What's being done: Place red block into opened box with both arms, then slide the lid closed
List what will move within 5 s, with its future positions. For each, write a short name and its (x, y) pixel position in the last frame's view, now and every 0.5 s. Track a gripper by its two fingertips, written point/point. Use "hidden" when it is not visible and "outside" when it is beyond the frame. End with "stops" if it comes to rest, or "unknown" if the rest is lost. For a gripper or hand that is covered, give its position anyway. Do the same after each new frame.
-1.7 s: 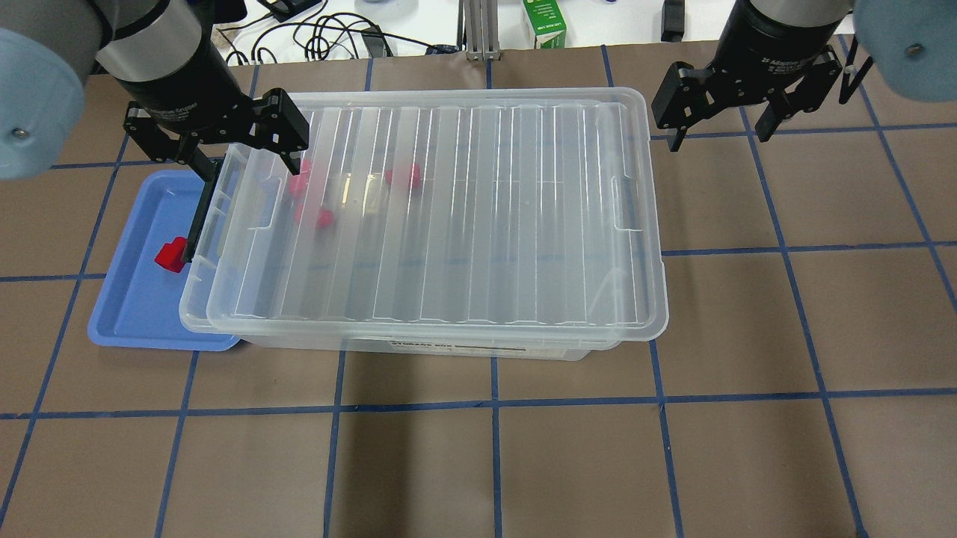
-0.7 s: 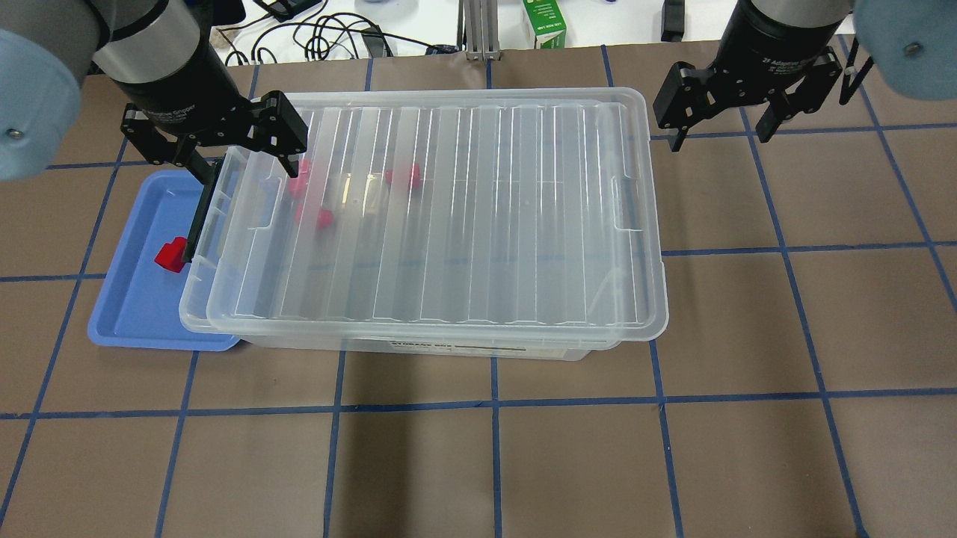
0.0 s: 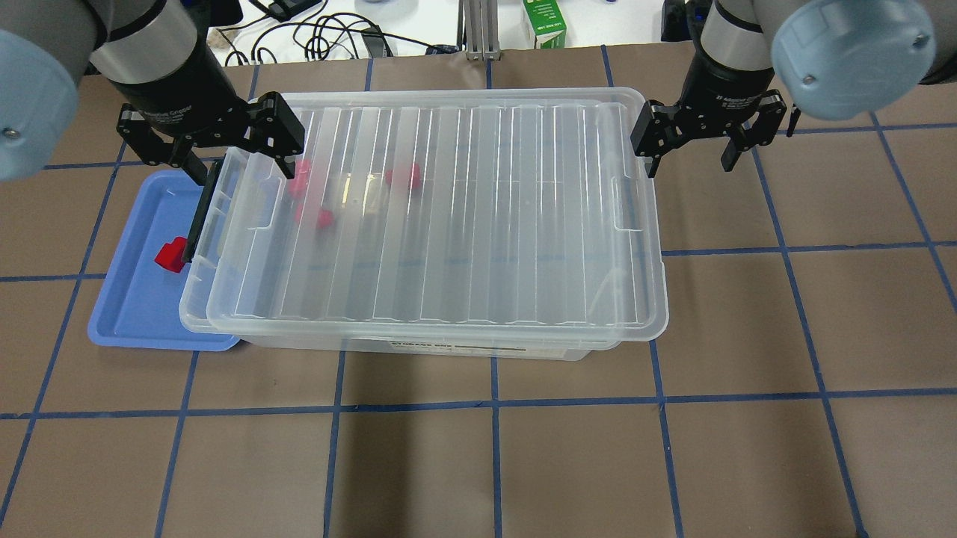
clear plastic lid: (443, 215) (443, 215) (443, 215) (443, 215) (445, 215) (458, 215) (483, 215) (519, 214) (547, 214) (565, 214) (574, 215)
robot's left gripper: (208, 178)/(288, 171) (202, 178)/(283, 171) (194, 179)/(275, 172) (189, 180)/(270, 172) (177, 184)/(259, 175) (173, 183)/(255, 174) (172, 183)/(254, 173) (171, 183)/(253, 173) (171, 183)/(253, 174) (171, 184)/(254, 174) (157, 181)/(239, 172)
robot's right gripper: (653, 172)/(723, 166) (650, 176)/(715, 173) (638, 181)/(700, 179) (636, 186)/(697, 185) (640, 188)/(701, 187) (655, 182)/(716, 181) (680, 179)/(740, 177) (712, 175)/(773, 171) (739, 174)/(799, 169) (757, 175)/(817, 169) (775, 177)/(835, 172)

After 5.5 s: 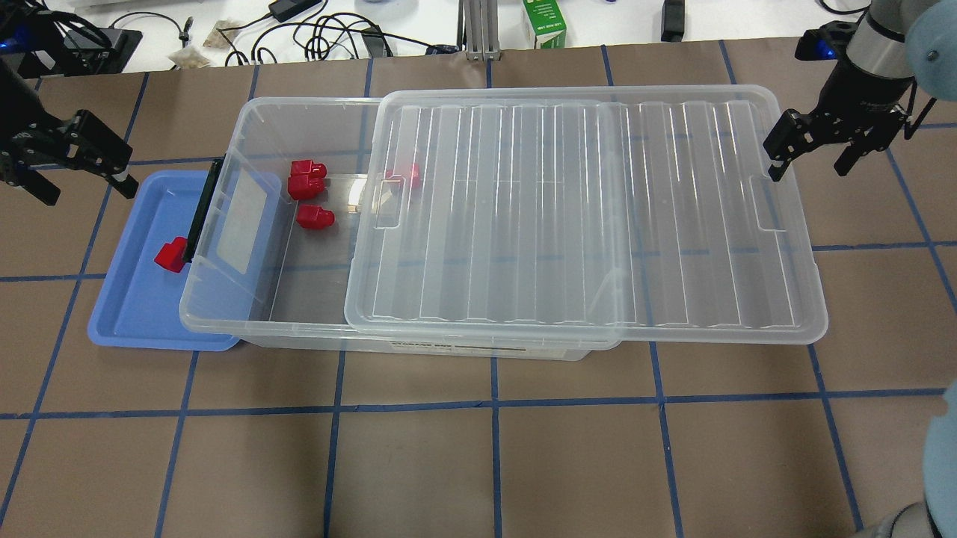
red block: (172, 254) (172, 254) (172, 254) (172, 254) (172, 254) (172, 254) (158, 239) (138, 219) (155, 178) (209, 165) (276, 196)
robot's left gripper: (60, 198)/(133, 191) (62, 207)/(120, 208) (78, 228)/(126, 235) (103, 240)/(146, 247) (123, 249)/(163, 256) (146, 257)/(184, 263) (158, 262)/(186, 266) (142, 240)/(157, 242) (107, 182)/(125, 184) (214, 172)/(235, 172) (274, 208)/(294, 208)
robot's right gripper: (775, 175)/(836, 171) (772, 158)/(835, 152) (805, 112)/(881, 106) (808, 104)/(889, 101) (783, 111)/(863, 105) (779, 114)/(858, 109) (778, 115)/(857, 110) (776, 122)/(855, 116) (797, 122)/(879, 112) stops

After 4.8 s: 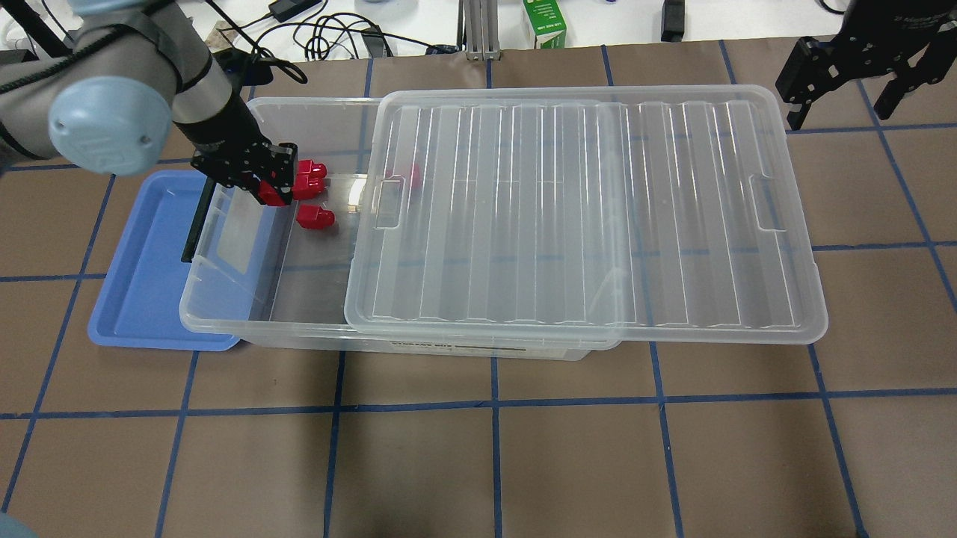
red block: (272, 188) (283, 214) (295, 240) (306, 266) (323, 279) stops
robot's left gripper: (264, 198)/(285, 198) (285, 234)/(305, 233) (294, 259)/(314, 259) (300, 278)/(318, 277) (290, 271)/(326, 270) (261, 233)/(309, 232) (218, 181)/(282, 180) (201, 163)/(275, 165) (205, 160)/(279, 159) (190, 163)/(268, 158) (184, 169)/(263, 163)
robot's right gripper: (796, 124)/(877, 114) (795, 126)/(876, 116) (795, 126)/(875, 116) (794, 126)/(875, 116) (794, 126)/(875, 117) (795, 129)/(875, 119) (818, 128)/(896, 121) (814, 149)/(884, 144) (810, 178)/(876, 171) (804, 194)/(870, 188) (795, 192)/(861, 187)

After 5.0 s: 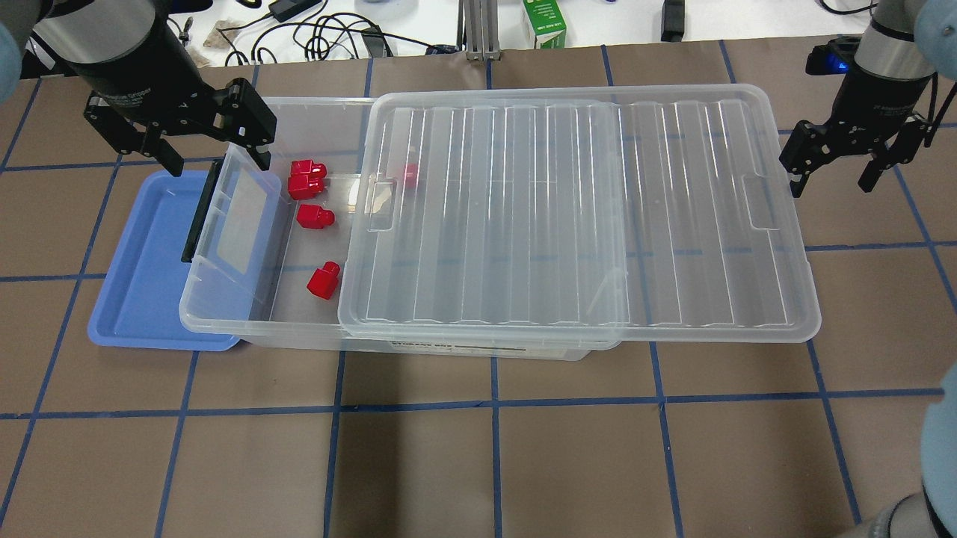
clear plastic lid: (579, 215) (549, 215) (517, 215) (487, 216) (458, 217) (444, 218) stops
robot's right gripper: (795, 192)/(861, 187) (766, 190)/(832, 185) (733, 190)/(800, 184) (702, 191)/(767, 184) (676, 193)/(741, 187) (664, 196)/(728, 189) (657, 196)/(721, 190) (660, 181)/(725, 175) (685, 122)/(758, 115) (695, 105)/(775, 99) (679, 123)/(759, 119)

